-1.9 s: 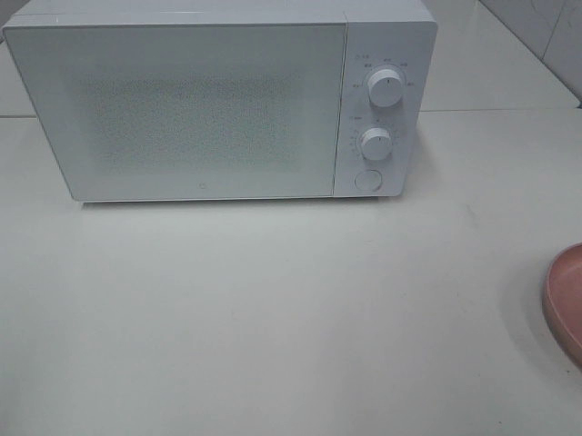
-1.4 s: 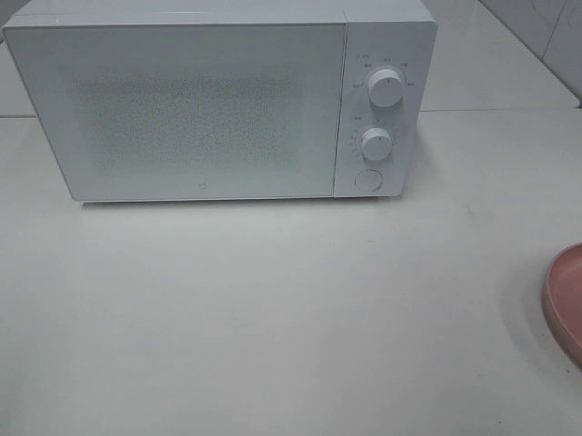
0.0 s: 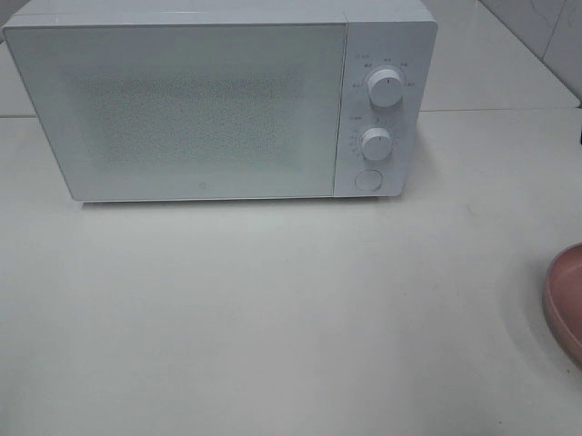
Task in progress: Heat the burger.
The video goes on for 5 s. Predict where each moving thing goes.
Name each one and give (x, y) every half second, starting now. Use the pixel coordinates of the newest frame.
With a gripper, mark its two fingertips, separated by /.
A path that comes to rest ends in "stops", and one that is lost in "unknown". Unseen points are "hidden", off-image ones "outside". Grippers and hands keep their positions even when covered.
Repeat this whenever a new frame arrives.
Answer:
black robot gripper: outside outside outside outside (446, 145)/(568, 147) (402, 155)/(523, 156) (374, 161)/(489, 162) (381, 169)/(459, 193) (392, 180)/(430, 222) (396, 195)/(408, 219) (391, 192)/(394, 202)

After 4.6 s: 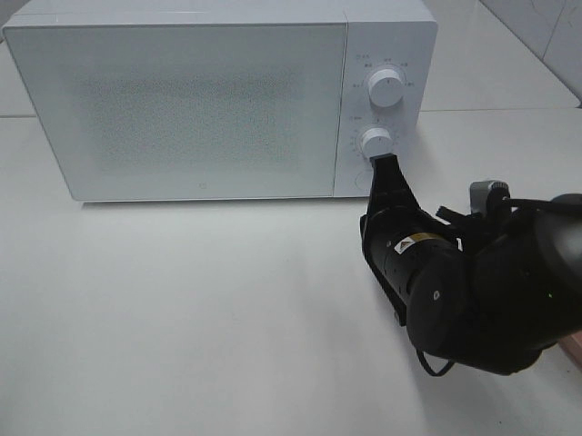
white microwave door: (184, 111) (184, 111) (184, 111) (184, 111) (184, 111) (184, 111) (181, 130) (136, 178) (73, 212) (54, 222) (53, 223)
black robot gripper: (397, 198)/(404, 218) (390, 191)/(391, 198) (376, 184)/(377, 191) (374, 182)/(375, 188) (372, 180)/(372, 186) (369, 178)/(370, 184) (368, 178)/(368, 183) (367, 178)/(368, 183) (368, 178)/(369, 183) (370, 179)/(371, 185) (366, 193)/(372, 202)

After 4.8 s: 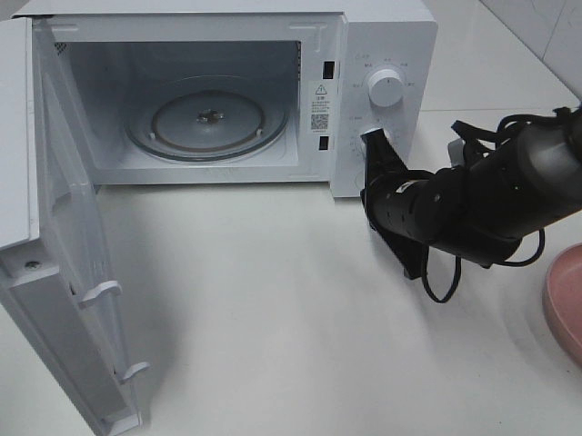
black robot gripper: (371, 185)/(374, 192) (357, 205)/(368, 218) (402, 264)/(433, 259) (445, 275)/(505, 266) (498, 286)/(570, 273) (509, 299)/(580, 286) (510, 312)/(580, 298) (516, 321)/(580, 306) (528, 328)/(579, 314) (552, 333)/(575, 324) (562, 340)/(577, 331)

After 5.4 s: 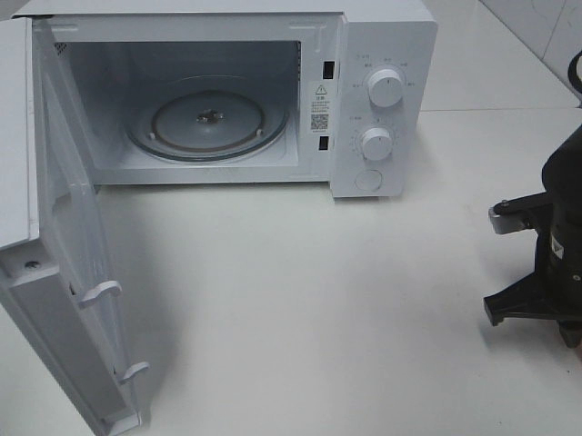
pink plate: (580, 300) hidden hidden hidden (575, 268) (543, 258) (504, 246) (464, 233) (422, 231) (379, 232) (336, 233)
burger: hidden hidden hidden hidden hidden hidden hidden (463, 180) (422, 179) (372, 178) (321, 177)
black robot gripper: (570, 345)/(579, 337) (580, 338)/(580, 331) (578, 338)/(580, 331) (573, 340)/(580, 332) (553, 337)/(560, 325) (527, 328)/(532, 315) (500, 317)/(505, 304) (473, 306)/(477, 293) (447, 299)/(450, 286) (420, 293)/(424, 280) (394, 286)/(398, 274)

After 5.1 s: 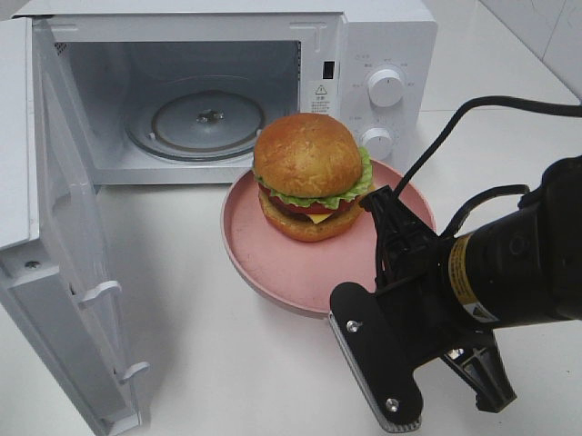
pink plate: (327, 233) (325, 232) (322, 230) (308, 223) (276, 207) (245, 192) (223, 177) (216, 164) (209, 151) (196, 129) (185, 113)
burger: (311, 177) (306, 178) (301, 179) (287, 174) (258, 161) (229, 147) (210, 134) (204, 120) (199, 107) (187, 84) (177, 70)
black robot gripper: (389, 285)/(393, 272) (393, 277)/(396, 264) (396, 268)/(400, 256) (382, 256)/(385, 244) (340, 236)/(343, 224) (298, 216)/(301, 205) (268, 199)/(270, 188) (255, 185)/(257, 174) (242, 171)/(245, 161) (222, 149)/(225, 139) (210, 134)/(213, 124)

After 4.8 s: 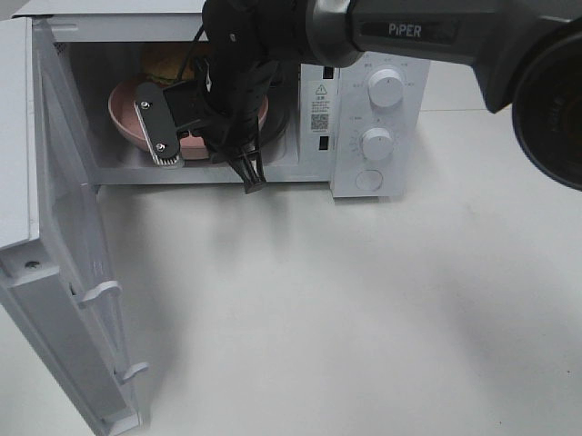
pink plate: (188, 114) (191, 114) (199, 118) stops
burger: (180, 72) (184, 73) (193, 80) stops
black robot gripper: (212, 136)/(215, 126) (214, 136)/(217, 126) (220, 139)/(223, 129) (222, 144)/(226, 127) (222, 150)/(226, 119) (233, 161)/(231, 102) (252, 174)/(249, 103) (281, 195)/(284, 120) (311, 218)/(323, 139) (358, 241)/(388, 161) (414, 265)/(441, 182)

